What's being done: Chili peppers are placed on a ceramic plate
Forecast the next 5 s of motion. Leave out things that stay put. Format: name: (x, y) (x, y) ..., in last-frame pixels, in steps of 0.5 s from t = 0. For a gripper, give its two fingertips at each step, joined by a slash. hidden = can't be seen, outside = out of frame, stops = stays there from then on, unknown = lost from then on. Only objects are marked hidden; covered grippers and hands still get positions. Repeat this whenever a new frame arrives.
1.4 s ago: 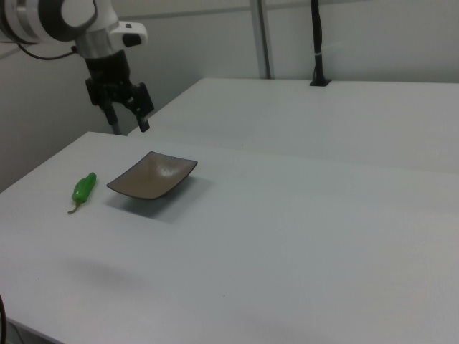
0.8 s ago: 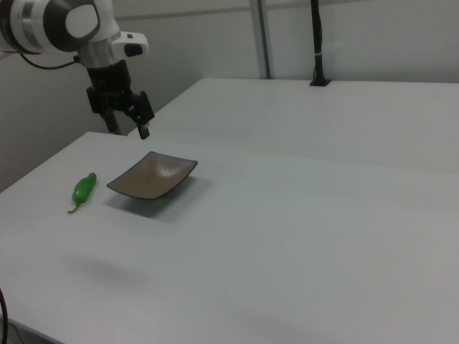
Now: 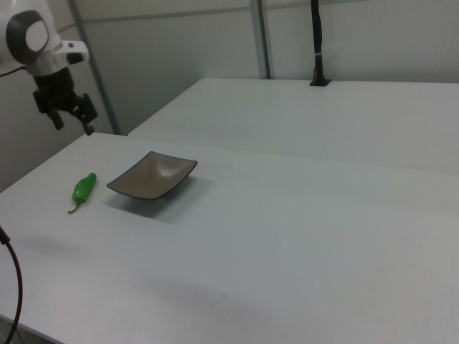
green chili pepper: (84, 189) (84, 189) (84, 189) (84, 189) (84, 189) (84, 189) (84, 189) (91, 171) (99, 152) (107, 133) (123, 146)
gripper: (91, 134)/(63, 128) (66, 146)/(41, 139) (75, 165)/(51, 158) (86, 180)/(64, 175) (95, 187)/(74, 183) (95, 189)/(78, 186) (92, 189)/(83, 188) (90, 177)/(80, 176) (91, 147)/(81, 144) (114, 133)/(105, 130) (147, 147)/(137, 145)

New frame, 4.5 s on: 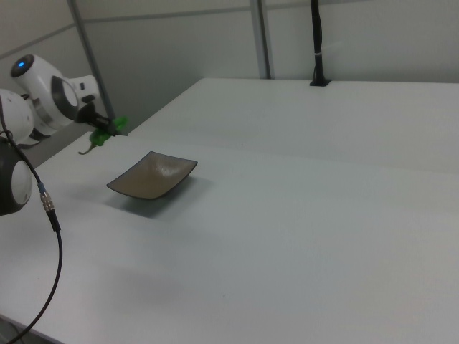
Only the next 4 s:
green chili pepper: (107, 133) (123, 146) (140, 160) (151, 170) (153, 173) (155, 175) (157, 176) stops
gripper: (115, 134)/(106, 130) (148, 148)/(138, 146) (156, 168)/(146, 167) (160, 172)/(150, 171) (161, 174)/(151, 172) (165, 176)/(148, 173) (167, 168)/(143, 164) (157, 146)/(134, 142) (137, 135)/(116, 127)

